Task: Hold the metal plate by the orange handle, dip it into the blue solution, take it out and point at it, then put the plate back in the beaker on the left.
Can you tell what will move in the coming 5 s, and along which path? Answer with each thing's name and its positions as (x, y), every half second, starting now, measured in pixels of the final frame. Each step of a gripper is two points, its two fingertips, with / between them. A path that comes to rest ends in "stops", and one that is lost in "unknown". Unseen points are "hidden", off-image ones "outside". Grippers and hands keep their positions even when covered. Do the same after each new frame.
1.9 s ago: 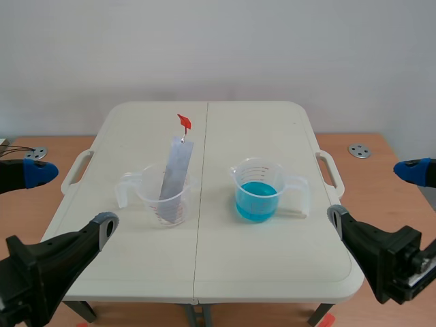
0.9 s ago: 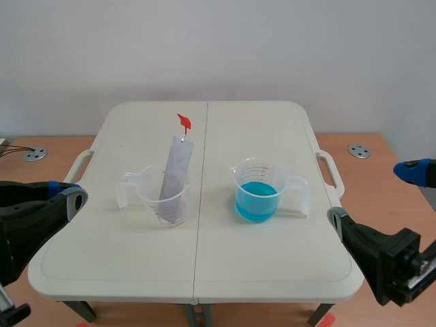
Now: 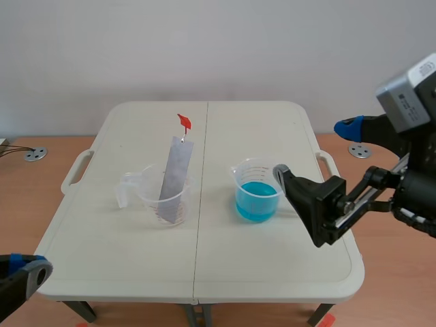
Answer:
metal plate with orange handle: (175, 176) (175, 176) (175, 176) (175, 176) (175, 176) (175, 176) (173, 171) (167, 166) (157, 162) (150, 147) (150, 111)
robot's left gripper: (43, 268)/(43, 268) outside outside outside stops
robot's right gripper: (286, 167)/(343, 131) (248, 138)/(299, 105) (204, 124)/(252, 101) (174, 124)/(219, 105) (158, 136)/(202, 118) (168, 131)/(192, 121) (178, 119)/(179, 118) (161, 120)/(162, 120) (149, 125)/(150, 124) (135, 89)/(136, 88) (123, 44)/(124, 43)

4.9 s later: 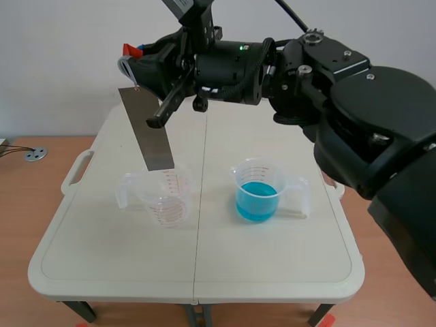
metal plate with orange handle: (146, 122) (173, 74) (229, 63) (254, 86) (257, 87) (260, 88) (262, 89) (262, 88) (264, 86) (265, 88) (266, 93)
robot's left gripper: outside outside outside (39, 151)/(39, 151) (130, 156)/(130, 156) (171, 158)/(171, 158) (202, 145)/(202, 145) (209, 143)/(209, 143) (207, 144)/(207, 144) (134, 167)/(134, 167) (39, 195)/(39, 195)
robot's right gripper: (128, 59)/(129, 58) outside outside (262, 7)/(263, 6) (269, 15)/(270, 14) (269, 14)/(270, 14) (269, 14)/(270, 14) (269, 14)/(270, 14) (273, 12)/(274, 11) (273, 16)/(274, 15) (273, 23)/(274, 22)

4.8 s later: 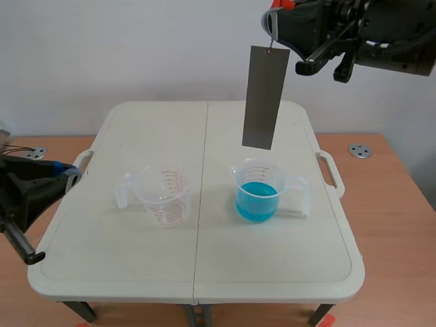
metal plate with orange handle: (266, 91) (266, 97) (270, 113) (270, 130) (271, 150) (260, 170) stops
robot's left gripper: (73, 175)/(73, 175) outside outside outside outside outside stops
robot's right gripper: (273, 18)/(274, 17) (274, 26)/(275, 26) (276, 60)/(277, 59) (279, 74)/(280, 74) (273, 102)/(274, 102) (263, 126)/(264, 126) (265, 130)/(266, 129) (265, 130)/(266, 129) (265, 130)/(266, 129) (265, 130)/(266, 129) (270, 127)/(271, 127)

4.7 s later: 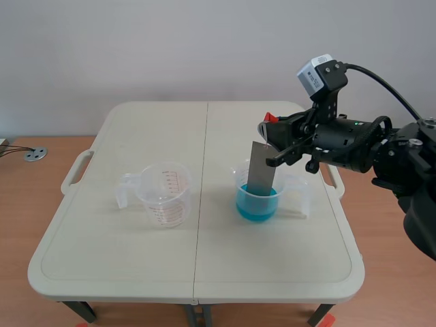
metal plate with orange handle: (262, 171) (263, 169) (264, 164) (268, 143) (272, 123) (268, 105) (261, 88) (255, 91) stops
robot's left gripper: outside outside outside outside outside (49, 168)/(49, 168) (103, 148)/(103, 148) (150, 148)/(150, 148) (190, 149)/(190, 149) (211, 142)/(211, 142) (214, 144)/(214, 144)
robot's right gripper: (265, 129)/(266, 129) (270, 127)/(271, 126) (269, 121)/(270, 120) (273, 104)/(274, 103) (280, 68)/(281, 67) (274, 49)/(276, 48) (272, 17)/(273, 17) (264, 21)/(265, 21) stops

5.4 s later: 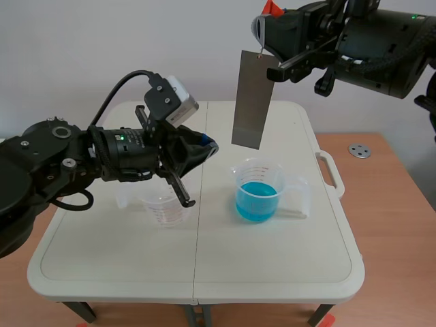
metal plate with orange handle: (254, 93) (253, 91) (227, 83) (181, 81) (146, 91) (143, 106) (145, 119) (149, 134) (153, 148) (158, 166) (163, 177)
robot's left gripper: (212, 147)/(212, 147) (102, 143)/(102, 143) outside outside outside outside outside stops
robot's right gripper: (262, 24)/(264, 24) (262, 23)/(263, 22) (235, 13)/(236, 13) outside (133, 9)/(134, 9) (134, 38)/(136, 37) (134, 57)/(136, 57) (136, 77)/(137, 76) (141, 93)/(142, 92) (150, 119)/(151, 119) (155, 136)/(156, 135)

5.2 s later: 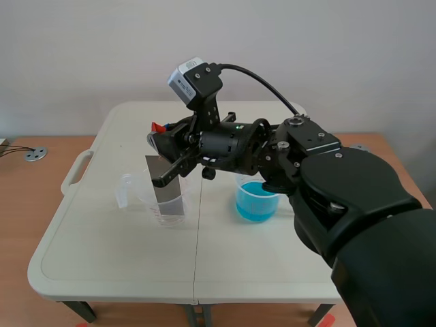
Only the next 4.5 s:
metal plate with orange handle: (164, 180) (157, 186) (150, 192) (144, 196) stops
robot's left gripper: outside outside outside outside outside outside/(22, 293) outside/(53, 198) (58, 152)/(106, 194) (86, 127)/(135, 178) (88, 125)/(137, 176)
robot's right gripper: (155, 136)/(157, 135) (146, 144)/(165, 131) (113, 157)/(159, 127) (99, 184)/(144, 146) (100, 199)/(145, 153) (133, 217)/(175, 154) (231, 216)/(270, 164) (295, 228)/(337, 181) (344, 222)/(389, 181) (345, 226)/(390, 185)

